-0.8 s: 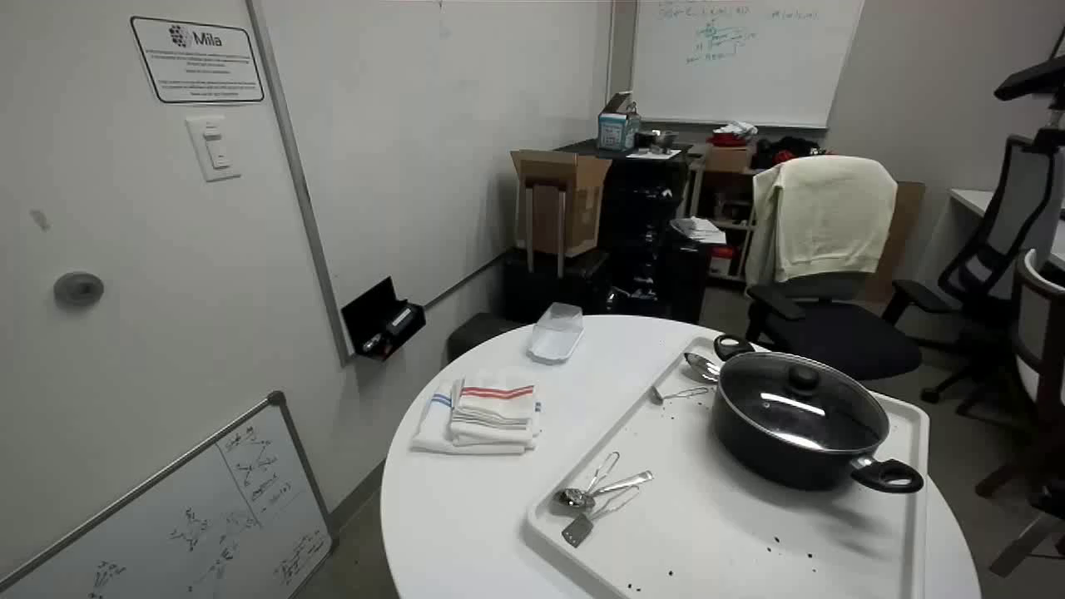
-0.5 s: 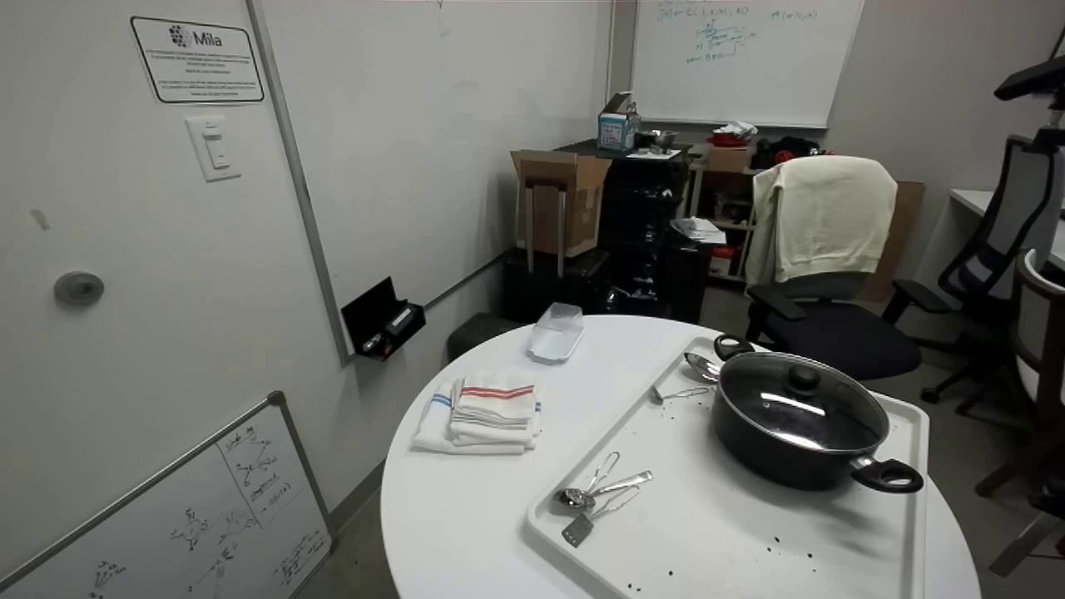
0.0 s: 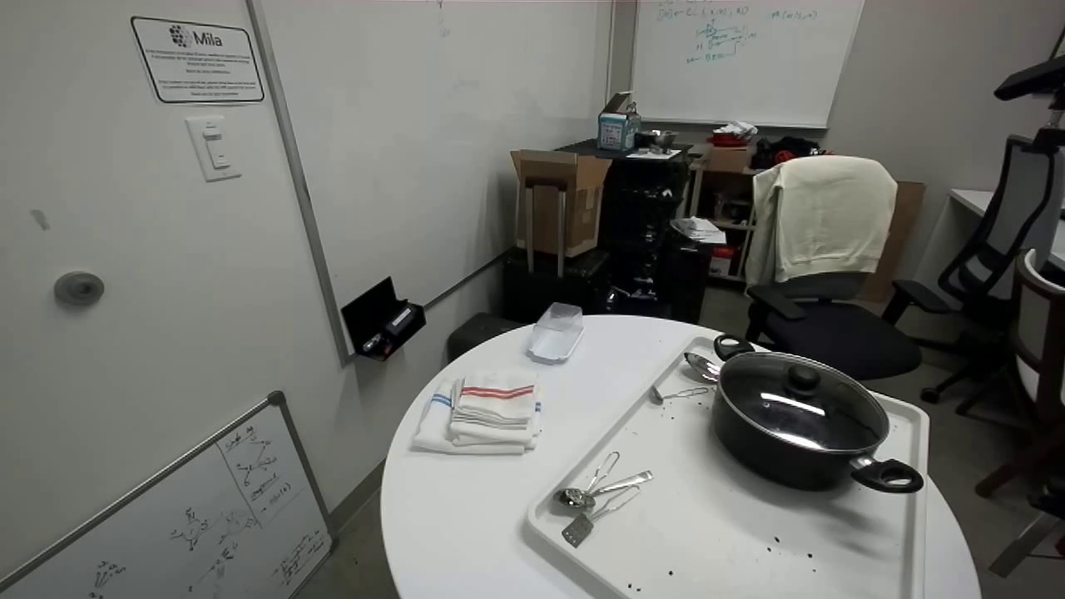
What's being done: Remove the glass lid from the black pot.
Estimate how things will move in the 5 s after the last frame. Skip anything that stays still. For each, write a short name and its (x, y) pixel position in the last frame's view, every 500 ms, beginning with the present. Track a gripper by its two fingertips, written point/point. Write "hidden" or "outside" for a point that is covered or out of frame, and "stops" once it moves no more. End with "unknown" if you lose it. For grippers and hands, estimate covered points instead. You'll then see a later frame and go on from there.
gripper: outside outside (1016, 253)/(1003, 278) (951, 285)/(933, 307) (890, 309)/(868, 331) (853, 329)/(829, 350) (838, 345)/(812, 366) (831, 357)/(805, 379) (824, 362)/(798, 384) (818, 367)/(794, 387) (808, 374)/(794, 385)

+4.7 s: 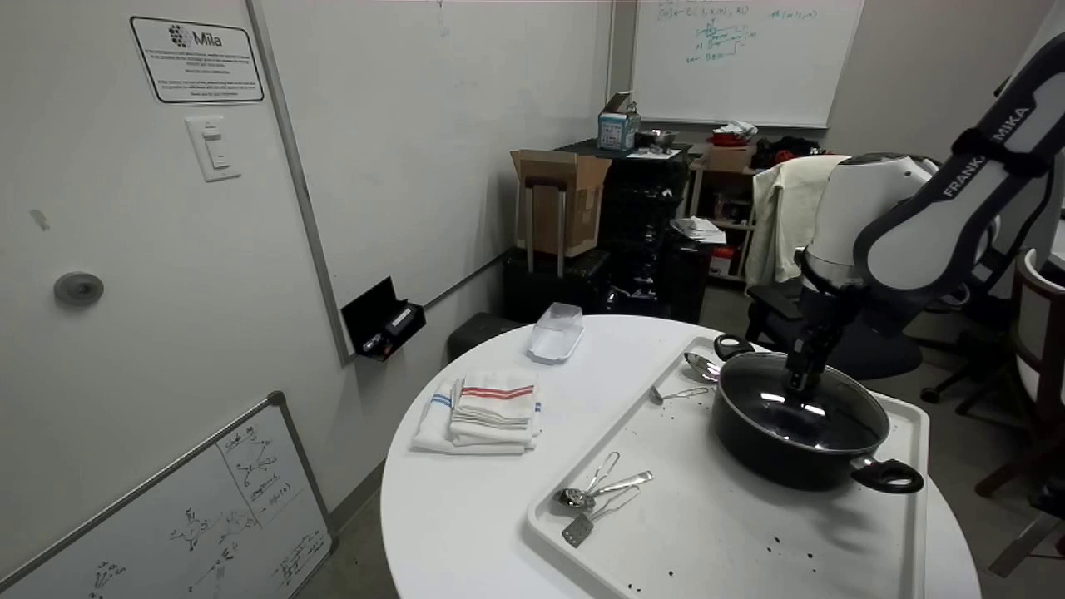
glass lid with black knob: (804, 401) (803, 394) (803, 386) (801, 381) (792, 404) (783, 428) (782, 484) (782, 512) (765, 523) (747, 533) (747, 544)
gripper: (814, 370)/(795, 387) (808, 374)/(794, 385) (809, 371)/(795, 382) (810, 354)/(796, 365) (804, 360)/(792, 371) (783, 391)/(776, 409) (776, 439)/(775, 467) (774, 467)/(776, 499) (757, 480)/(757, 510) (744, 495)/(744, 525) (744, 504)/(744, 535)

